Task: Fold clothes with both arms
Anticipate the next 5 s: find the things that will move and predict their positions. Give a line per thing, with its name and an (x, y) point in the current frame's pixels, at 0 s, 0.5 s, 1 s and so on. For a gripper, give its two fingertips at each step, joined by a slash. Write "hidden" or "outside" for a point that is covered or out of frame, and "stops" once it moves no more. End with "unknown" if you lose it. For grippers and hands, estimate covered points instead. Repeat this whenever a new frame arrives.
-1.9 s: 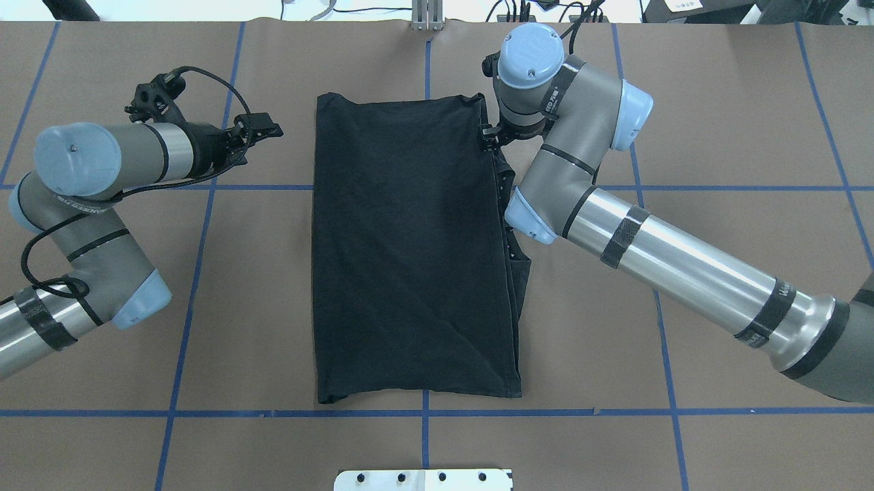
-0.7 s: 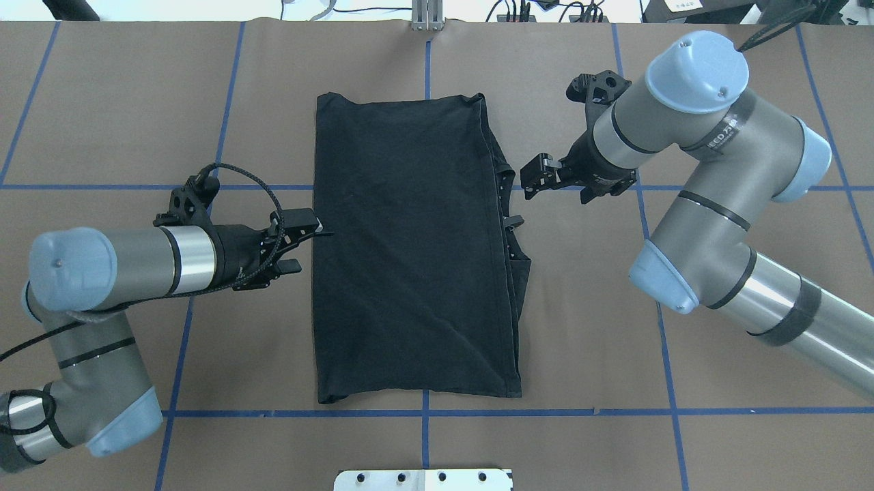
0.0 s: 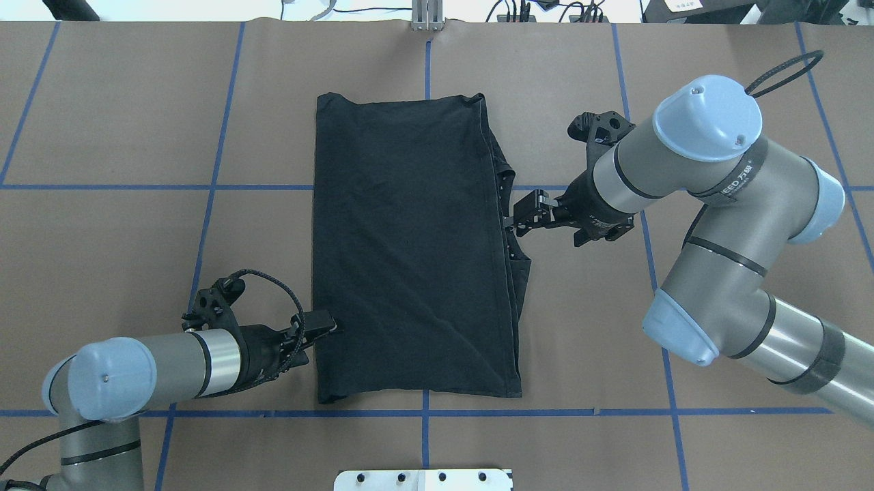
robot's left gripper: (308, 355)/(341, 327) (311, 379)/(346, 352) (313, 384)/(348, 359) (317, 392)/(351, 368) (316, 395)/(351, 371) (319, 395)/(353, 372) (330, 390)/(349, 376) (329, 390)/(349, 377) (333, 386)/(346, 377) (342, 383)/(343, 382) (343, 384)/(344, 383)
robot's right gripper: (520, 232)/(573, 241) (522, 236)/(574, 245) (522, 238)/(574, 247) (522, 238)/(574, 247) (522, 238)/(574, 247) (523, 239)/(575, 247) (525, 240)/(577, 248) (525, 240)/(578, 248) (525, 241)/(578, 249) (520, 248)/(572, 259) (484, 297)/(537, 310)

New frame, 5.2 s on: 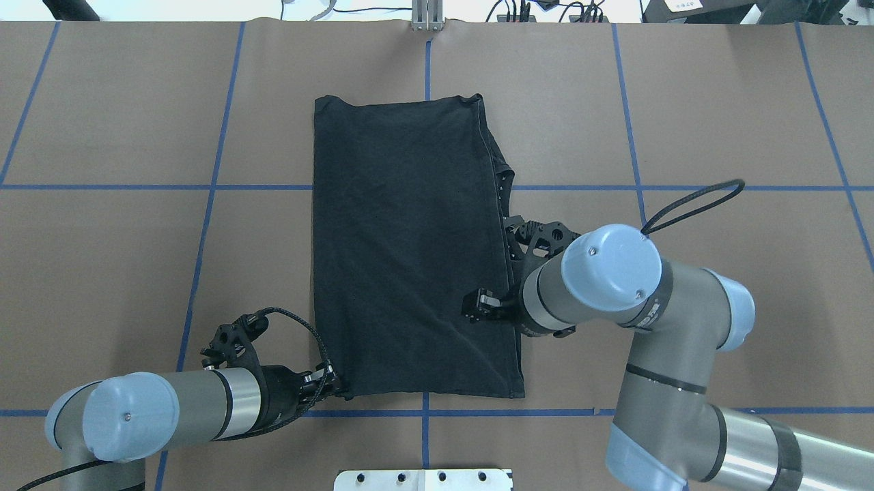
robot's right gripper: (475, 316)/(528, 329) (464, 361)/(516, 372) (468, 365)/(520, 375) (470, 365)/(521, 375) (469, 365)/(520, 376) (471, 366)/(515, 375) (476, 367)/(508, 374) (476, 367)/(506, 373) (471, 364)/(522, 375) stops

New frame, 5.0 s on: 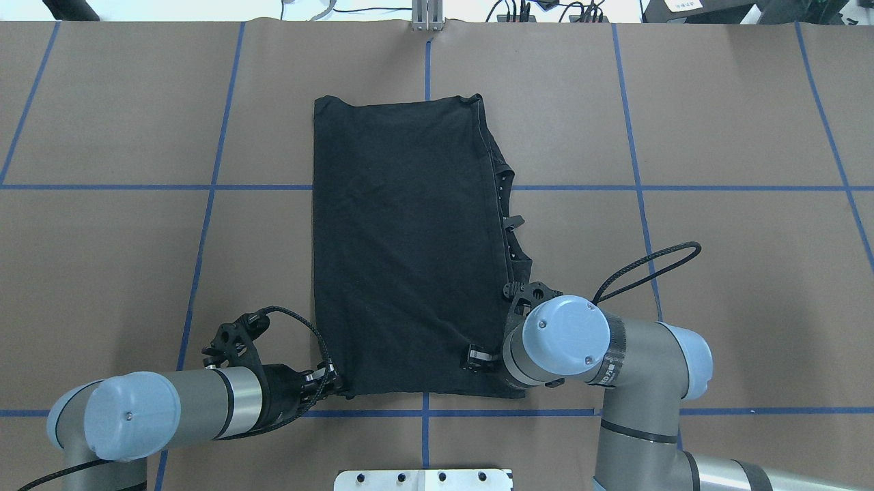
black T-shirt: (414, 250) (414, 250) (414, 250) (414, 250) (415, 253) (422, 265) (429, 293) (425, 312) (419, 328) (412, 346) (408, 353)
robot's left gripper: (344, 383)/(345, 383) (344, 383)/(345, 382) (343, 383)/(344, 382) (343, 381)/(344, 380) (342, 378)/(343, 377) (344, 383)/(346, 382) (350, 432)/(351, 431) (357, 461)/(359, 460) (337, 469)/(338, 468) outside outside
robot's right gripper: (476, 368)/(524, 378) (477, 369)/(522, 379) (481, 369)/(509, 375) (490, 372)/(492, 373) (486, 372)/(488, 373) (501, 397)/(504, 397) (511, 426)/(513, 427) (512, 434)/(515, 435) (513, 430)/(516, 431) (514, 453)/(517, 454) (515, 456)/(518, 457)

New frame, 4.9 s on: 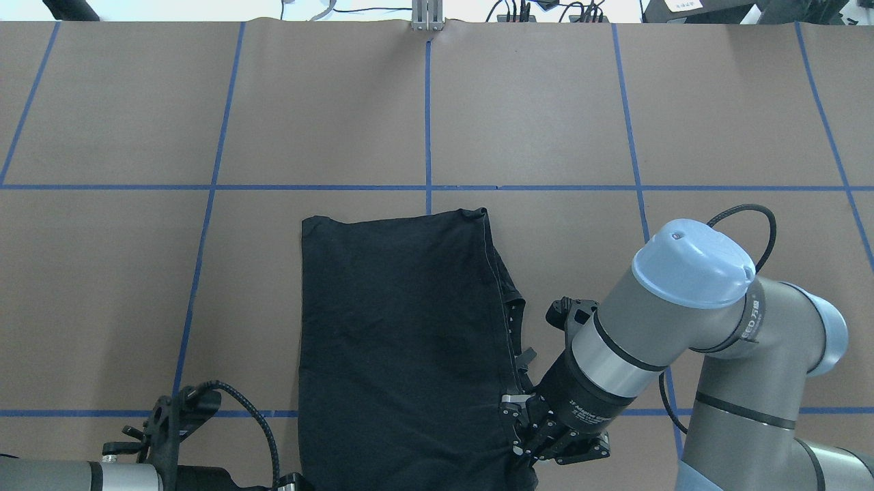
black T-shirt: (408, 357) (407, 340) (410, 324) (412, 310) (408, 302) (409, 298) (410, 294) (411, 290) stops
robot's left gripper: outside (324, 460)/(325, 459) (309, 399)/(310, 398) (324, 327)/(325, 326) (315, 273)/(316, 272) (312, 256)/(313, 255) (318, 245)/(319, 244) (320, 235)/(321, 234) (318, 233)/(319, 232) (314, 230)/(328, 218) (290, 214)/(325, 182)
robot's right gripper: (515, 463)/(518, 464) (515, 408)/(517, 409) (496, 333)/(499, 334) (481, 291)/(484, 293) (472, 257)/(474, 258) (468, 237)/(470, 238) (453, 222)/(455, 223) (458, 215)/(459, 216) (465, 211)/(467, 213) (463, 198)/(476, 207) (451, 166)/(493, 196)

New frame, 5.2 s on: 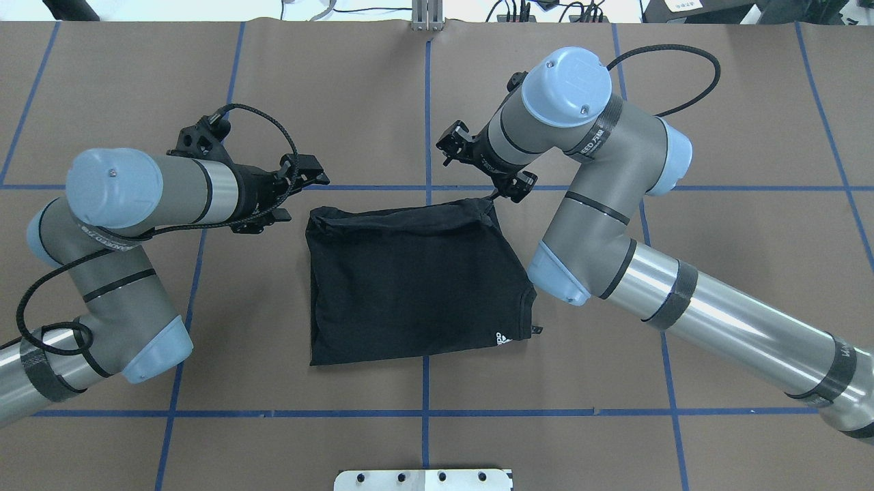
robot's left gripper: (289, 213)/(324, 180) (240, 192)/(280, 164) (147, 140)/(193, 129) (69, 111)/(118, 114) (18, 101)/(68, 113) (9, 95)/(61, 108) outside/(32, 138) outside outside outside outside
robot's right gripper: (450, 162)/(493, 192) (506, 129)/(554, 153) (616, 116)/(671, 124) (700, 131)/(754, 130) (739, 148)/(792, 143) (766, 138)/(821, 134) (816, 144)/outside (871, 163)/outside outside outside outside

